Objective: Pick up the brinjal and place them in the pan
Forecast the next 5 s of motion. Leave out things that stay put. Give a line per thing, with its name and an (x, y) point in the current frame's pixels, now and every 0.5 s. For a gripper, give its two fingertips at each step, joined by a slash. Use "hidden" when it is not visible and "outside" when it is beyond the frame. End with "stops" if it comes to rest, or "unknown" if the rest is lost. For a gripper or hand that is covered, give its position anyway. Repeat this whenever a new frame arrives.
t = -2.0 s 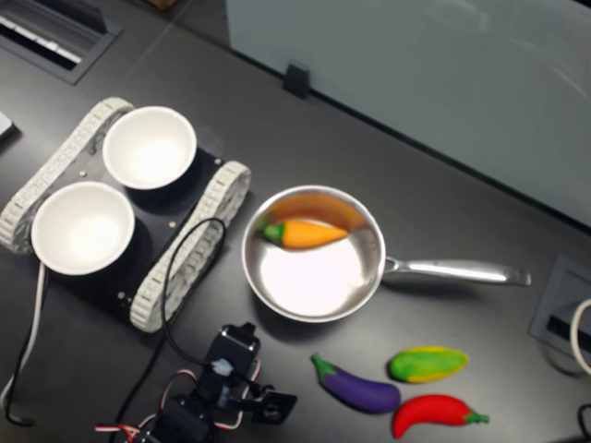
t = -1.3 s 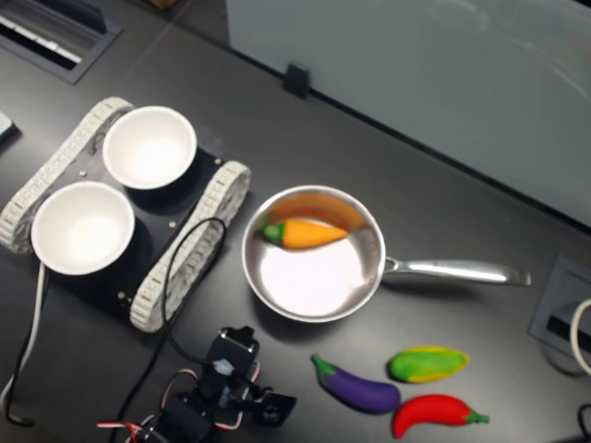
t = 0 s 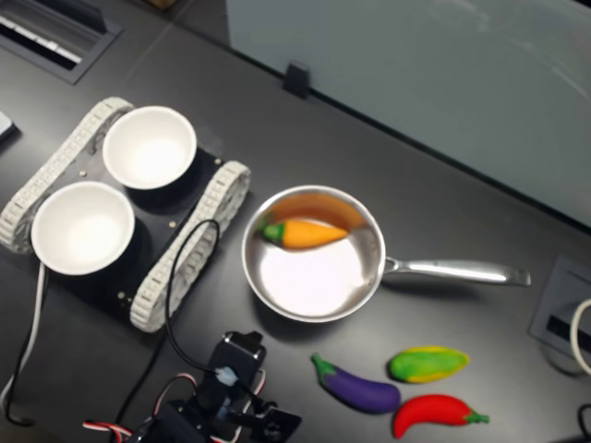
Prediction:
robot's right gripper: (257, 334)/(256, 336) (262, 333)/(261, 334) (270, 329)/(269, 330) (286, 318)/(284, 319) (308, 321)/(307, 322) (337, 333)/(332, 336) (362, 345)/(344, 354) (384, 341)/(346, 360) (396, 354)/(346, 376) (396, 369)/(345, 389) (391, 383)/(341, 402)

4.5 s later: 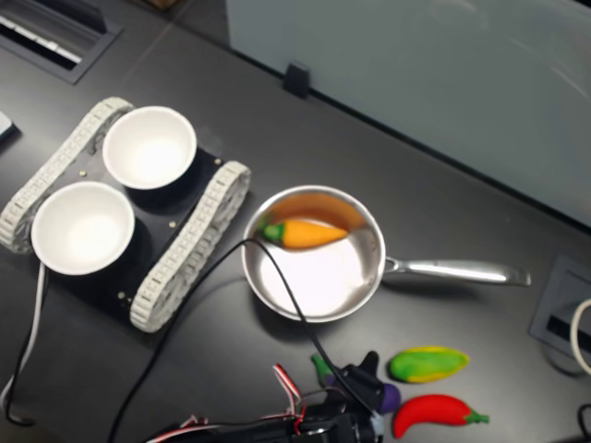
purple toy brinjal: (357, 388) (357, 388) (357, 388) (357, 388) (357, 388) (357, 386) (357, 387) (359, 389) (365, 392) (374, 387) (387, 373)
robot's right gripper: (396, 369)/(345, 389) (391, 383)/(341, 402) (386, 375)/(339, 396) (380, 375)/(335, 396) (376, 376)/(333, 398) (369, 378)/(329, 399) (371, 380)/(332, 400) (348, 391)/(335, 399) (350, 392)/(340, 397) (370, 380)/(361, 385) (391, 359)/(381, 362)

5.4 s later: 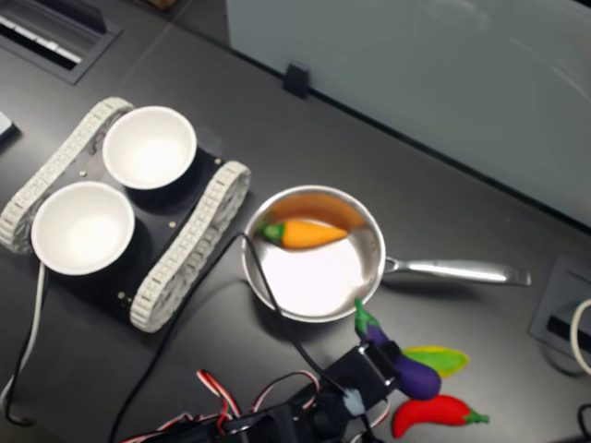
purple toy brinjal: (398, 361) (386, 330) (356, 295) (334, 275) (323, 269) (311, 260) (310, 260) (307, 258) (298, 250) (306, 247) (320, 241)
orange toy carrot: (304, 234) (304, 234) (304, 234) (304, 234) (304, 234) (304, 234) (304, 234) (304, 234) (304, 234) (304, 234) (307, 246)
robot's right gripper: (397, 344)/(387, 348) (388, 312)/(380, 315) (345, 277)/(340, 281) (335, 262)/(330, 267) (322, 252)/(317, 258) (309, 253)/(305, 259) (308, 252)/(303, 258) (307, 250)/(301, 258) (298, 236)/(290, 251) (296, 227)/(280, 256) (296, 218)/(276, 256)

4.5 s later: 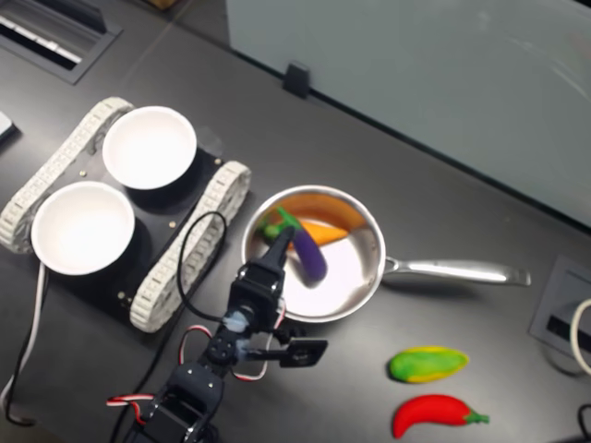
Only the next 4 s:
purple toy brinjal: (306, 247) (320, 241) (335, 234) (341, 232) stops
orange toy carrot: (304, 234) (307, 246) (311, 257) stops
robot's right gripper: (296, 227)/(280, 256) (296, 218)/(276, 256) (287, 227)/(274, 254) (268, 256)/(268, 257) (262, 269)/(261, 270) (251, 297)/(250, 298) (246, 314)/(245, 315) (243, 324)/(242, 325) (243, 325)/(242, 327)

